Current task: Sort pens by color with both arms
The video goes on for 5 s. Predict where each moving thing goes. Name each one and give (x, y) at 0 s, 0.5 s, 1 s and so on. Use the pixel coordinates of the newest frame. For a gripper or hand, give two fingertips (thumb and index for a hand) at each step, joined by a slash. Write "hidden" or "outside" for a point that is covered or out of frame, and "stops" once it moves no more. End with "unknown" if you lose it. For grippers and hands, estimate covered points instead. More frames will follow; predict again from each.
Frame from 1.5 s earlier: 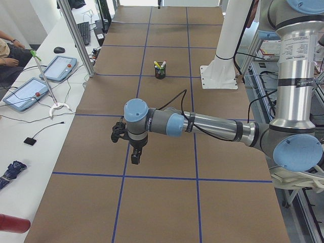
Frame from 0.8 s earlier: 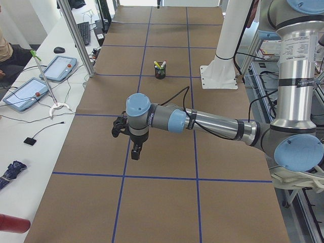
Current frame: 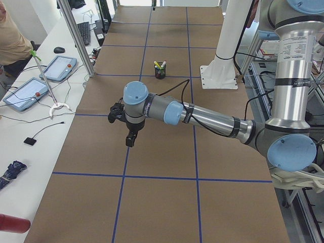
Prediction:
hand on the left: outside outside outside outside outside (39, 41)/(41, 44) (41, 42)/(43, 45) (42, 43)/(45, 46) (43, 43)/(46, 47) (43, 43)/(46, 46) (46, 44)/(48, 47)
robot's left gripper: (132, 145)/(138, 129) (128, 131)/(135, 116) (128, 112)/(133, 97) (131, 95)/(134, 81) (139, 84)/(141, 72) (146, 75)/(148, 64) (151, 70)/(153, 61) (151, 68)/(154, 61) (150, 62)/(153, 56) (149, 65)/(152, 60) (150, 66)/(153, 62)
robot's right gripper: (154, 11)/(153, 7) (152, 12)/(150, 8) (149, 16)/(148, 13) (150, 21)/(150, 17) (151, 24)/(150, 19) stops

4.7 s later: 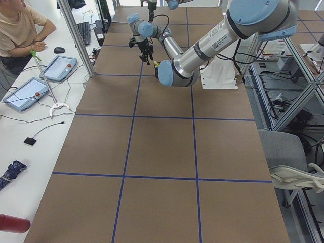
blue pen: (159, 69) (159, 69) (159, 69) (159, 69) (159, 67) (160, 63) (160, 57) (155, 53) (147, 51) (139, 49) (132, 50)
hand on the left: (43, 43)/(46, 46) (48, 45)/(51, 47) (53, 46)/(57, 49) (58, 47)/(62, 50) stops
robot's left gripper: (149, 65)/(152, 61) (153, 67)/(156, 63) (155, 69)/(158, 65) (155, 68)/(157, 66) (156, 65)/(157, 64) (158, 63)/(160, 61) (160, 55)/(161, 54) (159, 49)/(159, 47) (152, 48)/(152, 46) (146, 47)/(145, 45) (137, 48)/(136, 47)

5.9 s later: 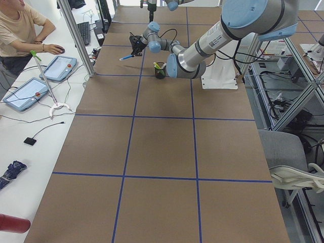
hand on the left: (59, 48)/(64, 50) (59, 48)/(64, 50) (59, 48)/(64, 50) (59, 48)/(64, 50) (58, 48)/(63, 50) (58, 47)/(62, 49) (55, 46)/(58, 48) (50, 43)/(52, 46) (51, 43)/(53, 46) (51, 43)/(54, 46) (53, 44)/(56, 47)
robot's left gripper: (133, 57)/(132, 55) (134, 59)/(133, 57) (136, 58)/(134, 52) (138, 52)/(137, 43) (144, 48)/(144, 40) (149, 58)/(150, 50) (148, 69)/(150, 60) (143, 82)/(148, 73) (141, 89)/(147, 81) stops
robot's right gripper: (151, 26)/(151, 21) (151, 26)/(151, 22) (151, 26)/(151, 21) (151, 26)/(151, 22) (151, 26)/(151, 22) (150, 26)/(150, 21) (149, 31)/(151, 27) (156, 40)/(159, 35) (162, 50)/(165, 44) (163, 58)/(164, 51) (162, 61)/(162, 57)

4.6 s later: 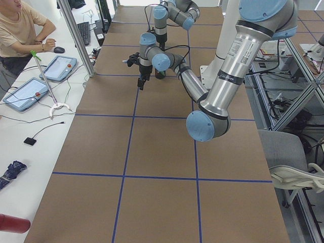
hand on the left: (52, 43)/(54, 46) (53, 44)/(56, 47) (55, 45)/(58, 48) (56, 46)/(60, 49) (58, 47)/(62, 49) stops
robot's right gripper: (163, 59)/(163, 52) (162, 61)/(162, 57) (163, 63)/(163, 59) (165, 64)/(164, 60) (165, 66)/(164, 62) (166, 66)/(165, 64) (166, 66)/(166, 64) (166, 65)/(166, 64) (167, 60)/(167, 58) (164, 50)/(164, 49) (158, 47)/(158, 46)

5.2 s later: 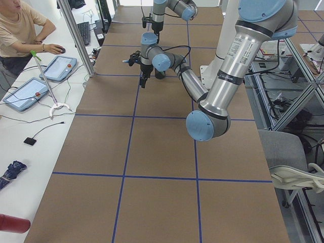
white marker with red cap: hidden hidden (130, 61) (128, 63) (126, 65) (126, 67) stops
hand on the left: (59, 48)/(64, 50) (59, 48)/(64, 50) (59, 48)/(64, 50) (59, 48)/(64, 50) (59, 48)/(64, 50) (59, 48)/(64, 50) (59, 48)/(64, 50) (59, 48)/(64, 50) (54, 43)/(60, 45) (35, 28)/(39, 27) (14, 12)/(16, 9)
robot's left gripper: (143, 88)/(148, 78) (143, 88)/(148, 78) (143, 88)/(148, 79) (143, 88)/(148, 78) (143, 87)/(148, 78) (143, 87)/(148, 78) (143, 88)/(148, 78) (143, 88)/(148, 78) (143, 87)/(147, 77) (148, 79)/(149, 69) (155, 74)/(153, 65)
robot's right gripper: (155, 48)/(155, 47) (145, 56)/(145, 55) (134, 61)/(134, 60) (129, 63)/(129, 61) (130, 65)/(131, 63) (133, 66)/(133, 65) (134, 67)/(134, 65) (133, 67)/(134, 63) (131, 64)/(132, 57) (129, 56)/(130, 49) (130, 50)/(131, 44)

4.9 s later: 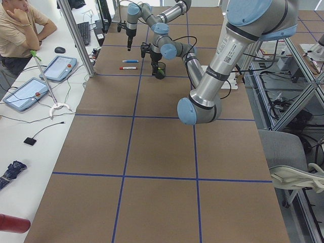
robot's left gripper: (153, 75)/(152, 66) (158, 72)/(156, 65) (157, 71)/(155, 63) (155, 70)/(153, 62) (154, 68)/(153, 63) (154, 68)/(153, 64) (154, 68)/(153, 65) (154, 68)/(153, 64) (153, 67)/(154, 63) (149, 69)/(152, 65) (153, 68)/(156, 64)

